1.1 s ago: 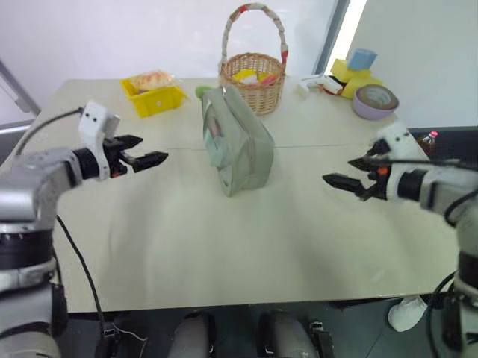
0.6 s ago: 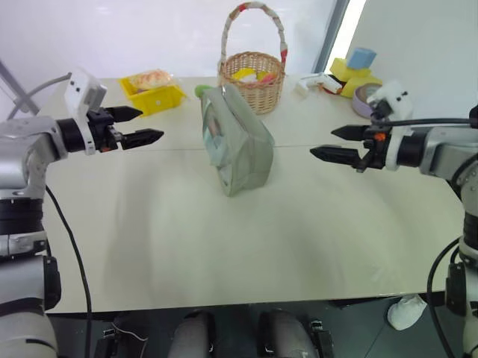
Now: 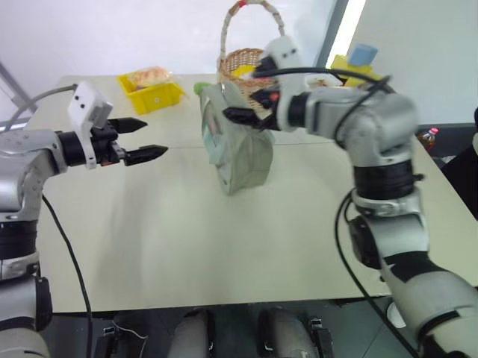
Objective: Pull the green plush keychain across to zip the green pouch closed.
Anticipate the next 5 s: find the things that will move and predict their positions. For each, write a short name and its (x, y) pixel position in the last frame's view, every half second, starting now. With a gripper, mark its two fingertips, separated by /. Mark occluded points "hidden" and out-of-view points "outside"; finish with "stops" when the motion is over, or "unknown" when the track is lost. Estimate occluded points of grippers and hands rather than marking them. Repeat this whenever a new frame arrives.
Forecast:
green zippered pouch: (237, 139) (236, 136) (217, 150) (197, 165) stops
green plush keychain: (202, 89) (202, 87) (162, 116) (122, 147) (117, 158) (123, 159) (122, 160) (127, 147) (169, 115) (179, 136) (179, 136)
left gripper: (148, 124)/(168, 148) (156, 124)/(178, 150) (149, 122)/(172, 147) (135, 116)/(159, 141) (94, 103)/(122, 126) (80, 142)/(105, 163) (108, 149)/(129, 172) (127, 152)/(129, 155) (162, 115)/(167, 124) (164, 121)/(180, 152) (142, 143)/(159, 167)
right gripper: (249, 95)/(222, 112) (222, 113)/(212, 136) (225, 136)/(220, 150) (233, 150)/(229, 167) (258, 140)/(260, 167) (245, 156)/(238, 165) (245, 157)/(238, 166) (244, 156)/(237, 165) stops

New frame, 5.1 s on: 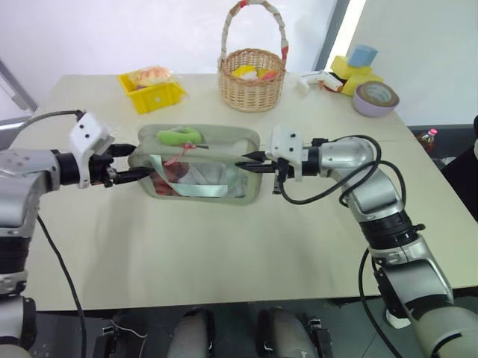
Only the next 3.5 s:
green zippered pouch: (196, 163) (199, 163) (201, 163) (202, 163) (202, 162) (202, 160) (204, 163) (206, 166)
green plush keychain: (179, 136) (180, 135) (181, 134) (180, 133) (199, 120) (258, 104) (266, 138) (273, 173)
left gripper: (137, 148)/(155, 170) (147, 154)/(154, 163) (150, 157)/(154, 164) (152, 160)/(155, 165) (152, 159)/(155, 165) (152, 160)/(155, 165) (154, 160)/(157, 166) (156, 161)/(160, 168)
right gripper: (242, 155)/(235, 164) (224, 142)/(218, 156) (202, 127)/(196, 146) (188, 121)/(184, 139) (207, 116)/(203, 124) (263, 102)/(259, 109) (267, 134)/(264, 140) (271, 166)/(268, 170)

